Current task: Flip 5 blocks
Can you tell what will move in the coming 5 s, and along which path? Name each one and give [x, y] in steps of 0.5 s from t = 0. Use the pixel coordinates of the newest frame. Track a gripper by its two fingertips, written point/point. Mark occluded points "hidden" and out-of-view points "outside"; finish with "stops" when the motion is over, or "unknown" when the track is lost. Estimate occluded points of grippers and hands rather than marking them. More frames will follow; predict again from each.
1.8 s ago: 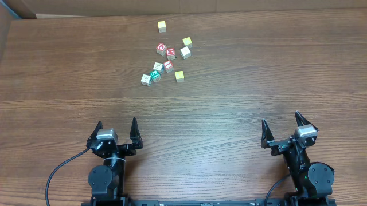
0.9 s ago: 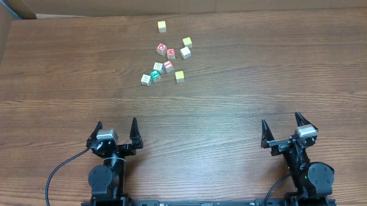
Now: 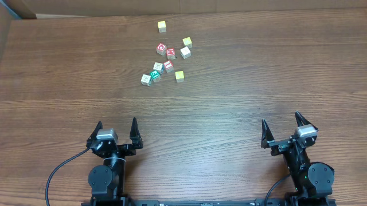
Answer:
robot's left gripper: [101, 122]/[130, 120] [101, 122]/[130, 120] [101, 122]/[130, 120] [102, 123]/[131, 120] [101, 123]/[130, 120] [86, 121]/[118, 116] [85, 101]/[120, 96] [120, 100]/[122, 100] [123, 92]/[123, 92] [117, 79]/[129, 76] [127, 79]/[145, 81]

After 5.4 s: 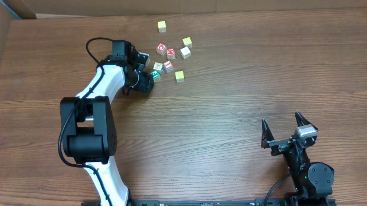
robot's left gripper: [137, 80]/[151, 83] [143, 75]/[153, 78] [145, 77]/[151, 79] [146, 78]/[150, 78] [138, 71]/[141, 71] [128, 99]/[132, 98] [158, 114]/[162, 114] [172, 125]/[175, 125] [177, 121]/[181, 120] [176, 110]/[179, 109] [176, 111]/[179, 111]

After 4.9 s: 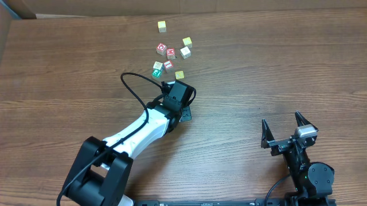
robot's left gripper: [176, 111]/[179, 111] [176, 111]/[180, 111] [173, 112]/[183, 111] [174, 112]/[181, 112] [173, 112]/[182, 112] [169, 83]/[182, 84] [132, 63]/[142, 62] [164, 73]/[175, 72] [176, 77]/[185, 76] stops

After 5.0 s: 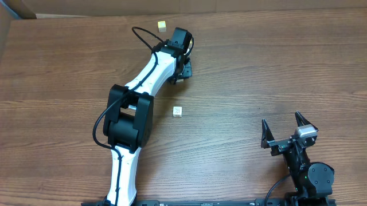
yellow block: [179, 77] [179, 77] [174, 78] [164, 87] [161, 105] [163, 114] stops
robot's left gripper: [177, 74]/[184, 73] [177, 75]/[183, 75] [175, 77]/[179, 77] [158, 87]/[162, 87] [159, 105]/[163, 105] [161, 114]/[164, 114] [158, 112]/[167, 112] [155, 110]/[165, 109] [154, 104]/[155, 104] [154, 113]/[154, 113] [157, 112]/[157, 112]

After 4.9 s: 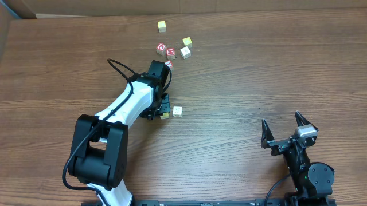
yellow block: [165, 114] [167, 113] [169, 113] [170, 113] [171, 113] hidden hidden hidden [171, 113] stops
robot's left gripper: [156, 112]/[156, 112] [160, 110]/[160, 110] [163, 110]/[163, 110] [164, 114]/[164, 114] [161, 114]/[161, 114] [174, 124]/[174, 124] [174, 123]/[174, 123] [172, 119]/[172, 119] [171, 117]/[171, 117] [158, 102]/[158, 102] [162, 106]/[162, 106]

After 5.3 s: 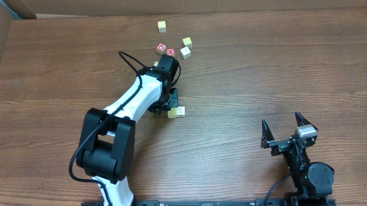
green letter block: hidden hidden [157, 75] [157, 75] [157, 75] [157, 75] [157, 75] [157, 75] [155, 73] [152, 70] [148, 66]
robot's left gripper: [165, 107]/[165, 107] [163, 107]/[163, 107] [146, 89]/[146, 89] [130, 86]/[130, 86] [115, 74]/[118, 72] [142, 49]/[156, 48] [151, 70]/[167, 72] [155, 71]/[165, 73] [158, 75]/[163, 75] [157, 76]/[162, 76] [145, 65]/[150, 65]

